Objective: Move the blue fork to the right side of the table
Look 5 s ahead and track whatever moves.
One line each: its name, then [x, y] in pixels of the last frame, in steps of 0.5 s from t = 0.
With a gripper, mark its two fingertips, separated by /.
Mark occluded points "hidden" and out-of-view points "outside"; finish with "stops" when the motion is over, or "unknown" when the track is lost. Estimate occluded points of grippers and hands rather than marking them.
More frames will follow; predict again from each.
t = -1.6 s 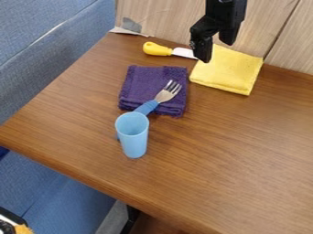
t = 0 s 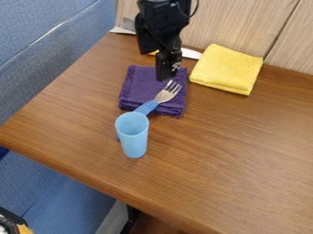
blue-handled fork: [148, 109] [148, 109] [148, 109] [147, 107] [147, 99] [155, 80] [196, 66] [244, 87] [264, 109] [269, 115] [270, 116]
light blue cup: [133, 134] [133, 134] [131, 138] stops
black robot gripper: [146, 53]/[164, 80] [119, 85]/[143, 104] [113, 106]/[140, 123] [118, 117]/[139, 129] [124, 114]/[137, 122] [130, 95]/[145, 105] [168, 83]/[185, 95] [214, 106]/[232, 118] [236, 125]/[253, 138] [242, 130]/[258, 143] [241, 120]/[262, 137]

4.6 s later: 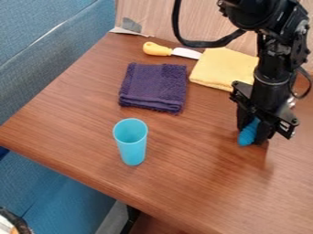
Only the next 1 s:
black robot gripper: [244, 130]/[259, 144] [240, 118]/[263, 135] [237, 105]/[266, 127]

